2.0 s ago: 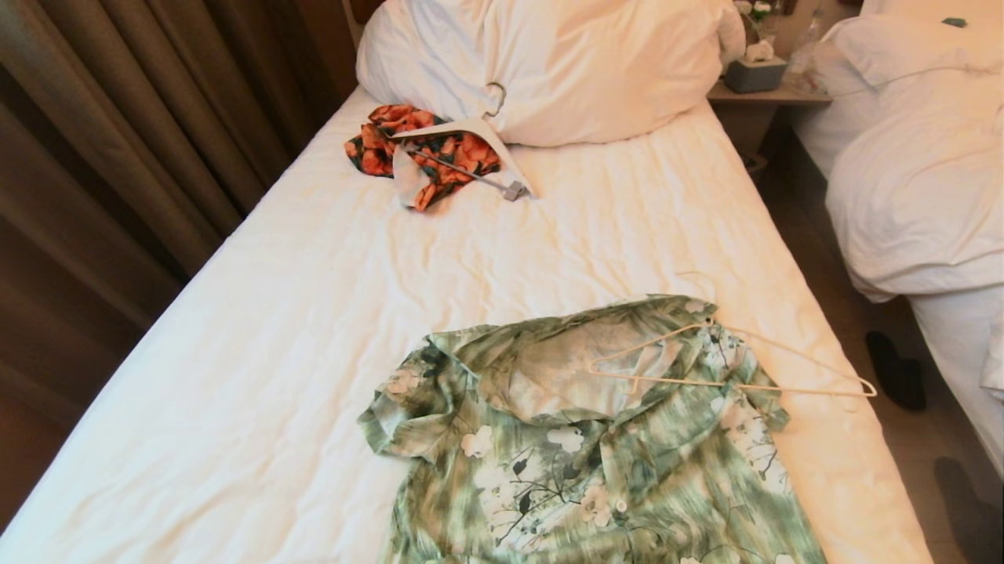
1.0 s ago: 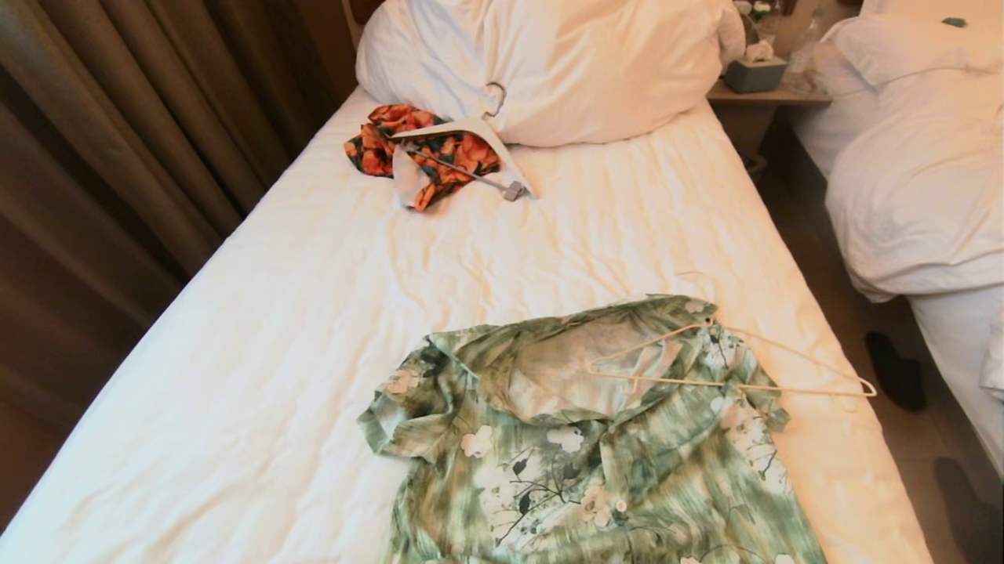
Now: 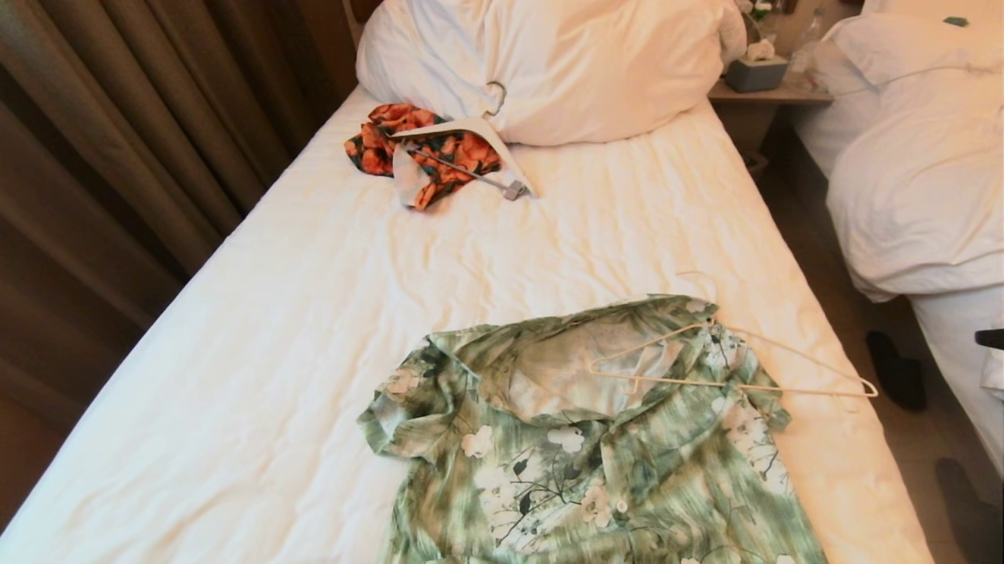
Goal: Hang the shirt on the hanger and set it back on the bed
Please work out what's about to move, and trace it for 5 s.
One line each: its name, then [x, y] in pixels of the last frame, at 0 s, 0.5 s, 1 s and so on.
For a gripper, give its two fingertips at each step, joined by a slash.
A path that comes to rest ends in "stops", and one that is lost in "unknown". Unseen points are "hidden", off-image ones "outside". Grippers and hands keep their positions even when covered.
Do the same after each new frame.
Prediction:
thin cream wire hanger: [726, 356] [726, 356] [726, 356] [726, 356] [726, 356] [726, 356] [731, 357] [755, 332] [793, 310] [836, 314] [860, 324]
robot's right gripper: [984, 340]/[986, 340] [909, 342]/[910, 342] [850, 332]/[851, 332] [793, 337]/[798, 337] [746, 347]/[753, 345] [729, 349]/[736, 348] [733, 349]/[734, 349] [759, 321]/[759, 321] [799, 290]/[799, 290] [868, 296]/[868, 295] [896, 314]/[896, 311]

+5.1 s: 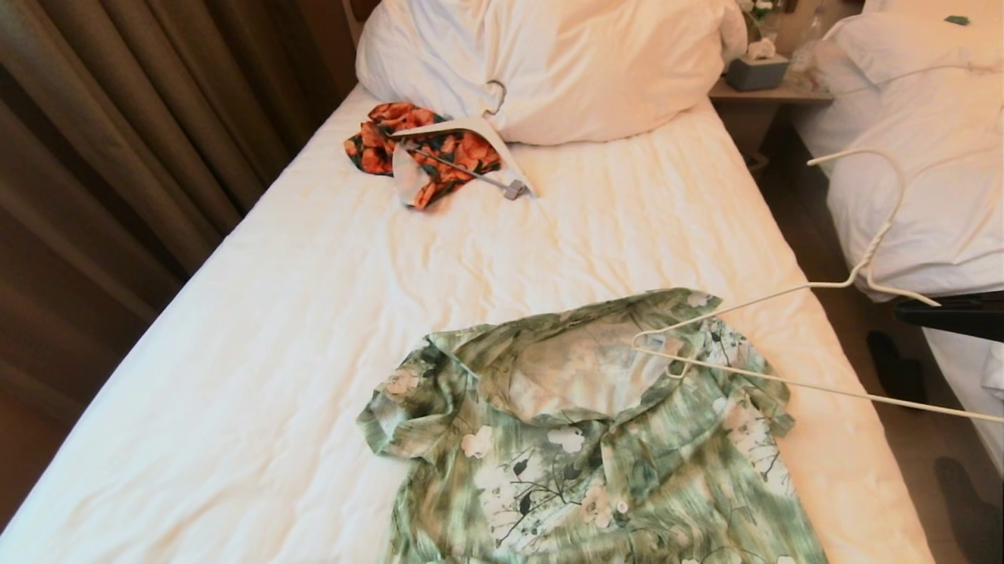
thin cream wire hanger: [863, 326] [867, 326] [882, 326] [900, 301] [910, 284] [910, 284] [910, 284] [910, 284] [910, 284] [891, 292] [872, 301]
robot's left gripper: outside outside [120, 549]/[122, 549] [322, 444]/[323, 444] [450, 398]/[453, 398] [439, 392]/[477, 396] [444, 387]/[495, 393] [461, 387]/[516, 395] [478, 386]/[516, 392] [508, 384]/[510, 385] [501, 348]/[503, 348]
robot's right gripper: [894, 315]/[895, 313] [885, 315]/[885, 312] [903, 317]/[903, 314] [918, 291]/[918, 289] [928, 275]/[929, 273] [928, 276]/[929, 274] [928, 274]/[928, 272] [928, 274]/[928, 272] [927, 275]/[927, 273] [928, 273]/[928, 271] [910, 291]/[910, 289]

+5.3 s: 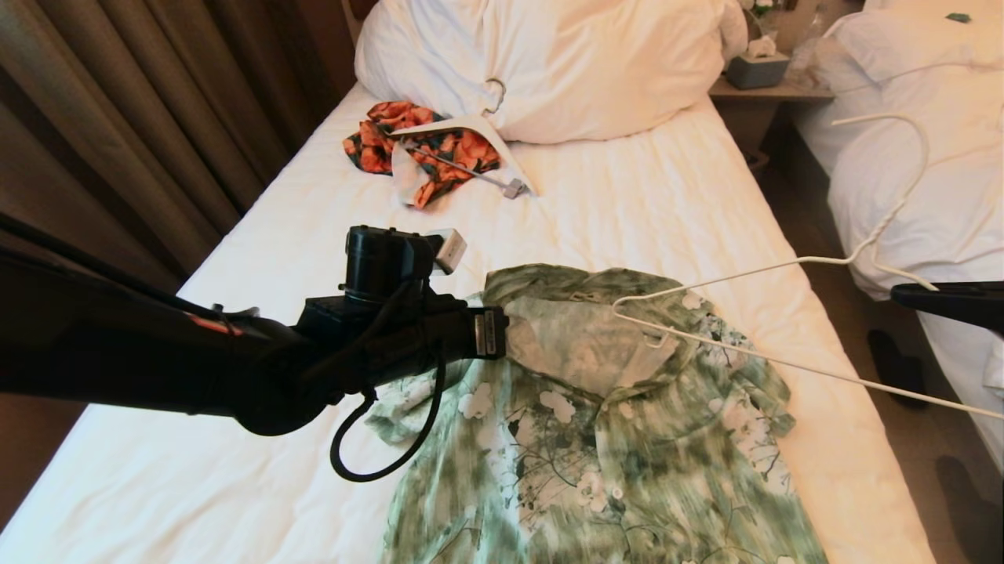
green floral shirt: [596, 426] [600, 427] [606, 426] [610, 415] [593, 392] [582, 383] [576, 375] [572, 369] [569, 363] [558, 347] [540, 325]
thin cream wire hanger: [860, 307] [804, 323] [751, 308] [672, 293] [599, 260] [569, 258] [560, 255] [555, 246] [551, 236] [554, 217] [562, 192]
robot's left gripper: [503, 322]/[505, 322] [509, 304]/[511, 305] [527, 296]/[529, 296] [536, 274]/[539, 274] [540, 251]/[543, 251] [567, 239]/[570, 239] [585, 243]/[589, 244] [570, 248]/[626, 256] [534, 273]/[626, 292] [469, 304]/[573, 337] [401, 288]/[463, 306]
robot's right gripper: [888, 296]/[888, 294] [832, 310]/[832, 308] [773, 294]/[773, 292] [692, 276]/[693, 274] [616, 239]/[618, 237] [592, 243]/[593, 241] [584, 241]/[586, 239] [587, 234]/[589, 232] [585, 212]/[587, 210] [590, 201]/[593, 199] [615, 150]/[617, 148]

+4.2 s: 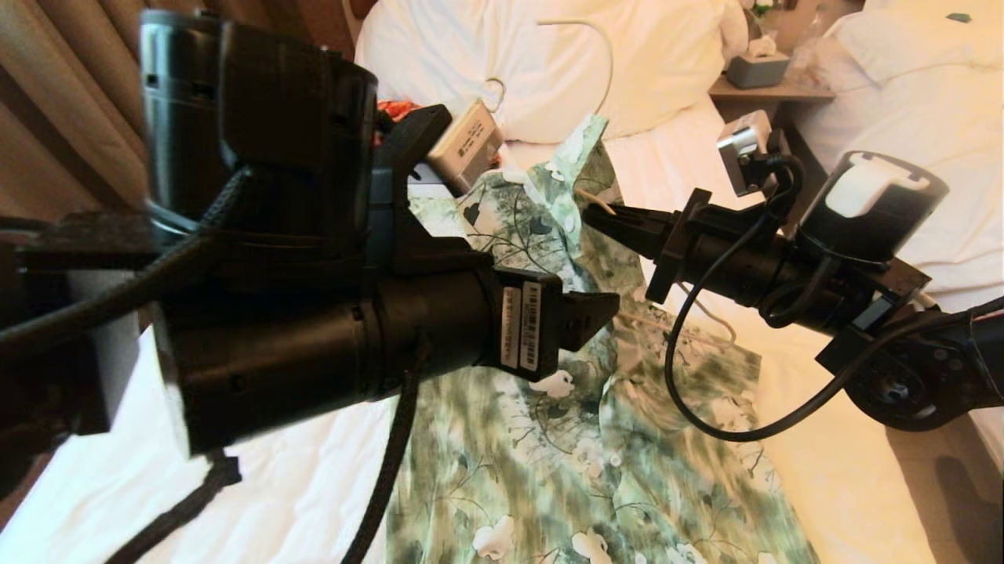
green floral shirt: [568, 360] [551, 338] [533, 316] [525, 334] [512, 354] [478, 360] [465, 358] [463, 357] [458, 351] [480, 368] [483, 376]
thin cream wire hanger: [549, 232] [557, 207] [565, 182] [537, 212] [505, 246] [470, 258] [457, 257] [455, 255] [453, 250] [440, 232] [457, 241]
robot's left gripper: [513, 282]/[613, 306] [435, 303]/[536, 332] [369, 283]/[392, 292] [162, 302]/[163, 303] [160, 260]/[161, 262] [188, 207]/[214, 250] [277, 165]/[332, 232] [333, 159]/[400, 231] [377, 177]/[438, 260] [405, 194]/[465, 272] [419, 209]/[450, 249]
robot's right gripper: [583, 214]/[585, 211] [600, 186]/[602, 184] [616, 145]/[619, 143] [588, 201]/[590, 198] [548, 224]/[550, 220] [510, 251]/[511, 246] [496, 256]/[497, 251] [497, 250]/[498, 245] [489, 239]/[491, 234] [493, 226]/[495, 221] [501, 209]/[502, 208]

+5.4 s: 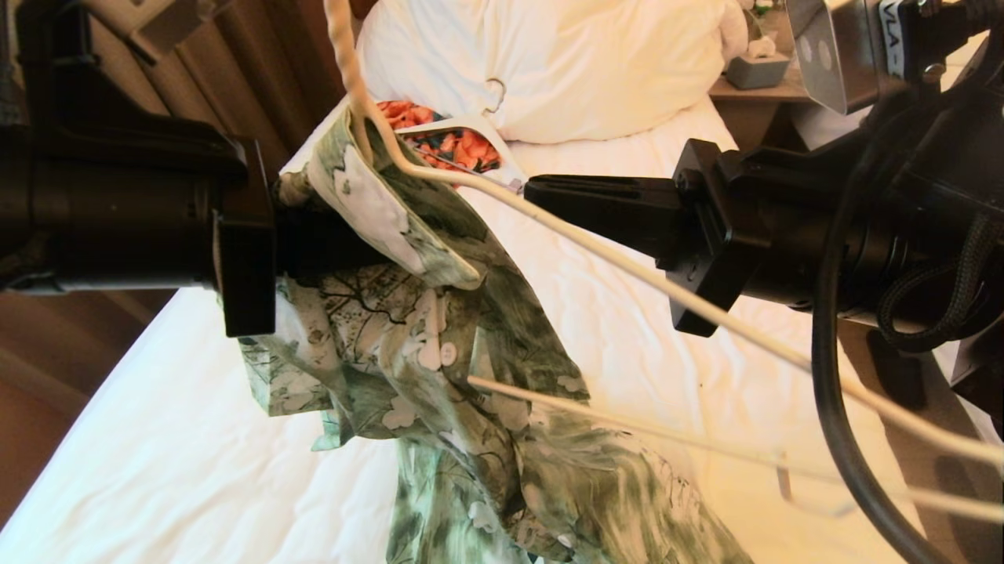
green floral shirt: [458, 363] [428, 359] [414, 348] [407, 326] [406, 311] [409, 300] [423, 296] [428, 290] [420, 284] [408, 280] [394, 276]
thin cream wire hanger: [494, 274] [464, 223] [428, 196] [391, 158] [387, 124] [390, 97] [409, 84] [413, 64] [401, 45] [386, 32] [370, 23]
robot's left gripper: [415, 230]/[428, 247] [382, 229]/[392, 238] [365, 227]/[374, 235] [353, 197]/[363, 203] [354, 183]/[365, 188] [351, 144]/[363, 148] [378, 131]/[391, 134] [389, 110]/[403, 113] [380, 88]/[394, 90] [356, 54]/[370, 56] [335, 24]/[349, 25]
robot's right gripper: [521, 192]/[522, 191] [605, 180]/[605, 179] [696, 80]/[697, 81] [686, 169]/[687, 170] [672, 221]/[673, 222] [672, 274]/[673, 274] [633, 320]/[634, 321] [547, 321]/[549, 321] [509, 306]/[550, 315] [463, 285]/[527, 301] [419, 248]/[493, 272]

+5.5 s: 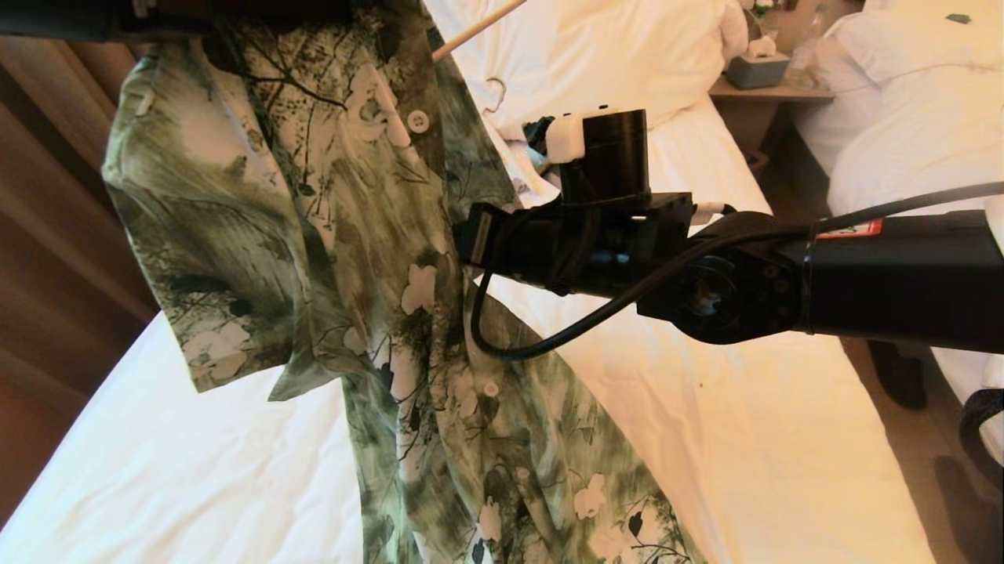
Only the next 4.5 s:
green floral shirt: [380, 273] [390, 277] [412, 288] [411, 296] [413, 287] [417, 287] [419, 287] [413, 283] stops
thin cream wire hanger: [353, 13] [362, 41] [380, 73] [384, 79] [386, 55] [391, 56] [392, 56] [385, 46] [381, 41] [376, 44]
robot's left gripper: [333, 22]/[347, 22] [334, 83]/[348, 84] [347, 136]/[360, 137] [354, 144]/[366, 145] [362, 101]/[375, 101] [370, 101]/[382, 101] [371, 102]/[383, 102] [360, 86]/[373, 86] [359, 80]/[372, 79] [357, 93]/[369, 92]
robot's right gripper: [433, 239]/[477, 254] [530, 207]/[531, 208] [595, 179]/[596, 179] [593, 205]/[594, 206] [514, 244]/[550, 262] [482, 263]/[538, 283] [445, 277]/[509, 296] [435, 276]/[499, 292] [433, 274]/[478, 284] [505, 245]/[506, 245]

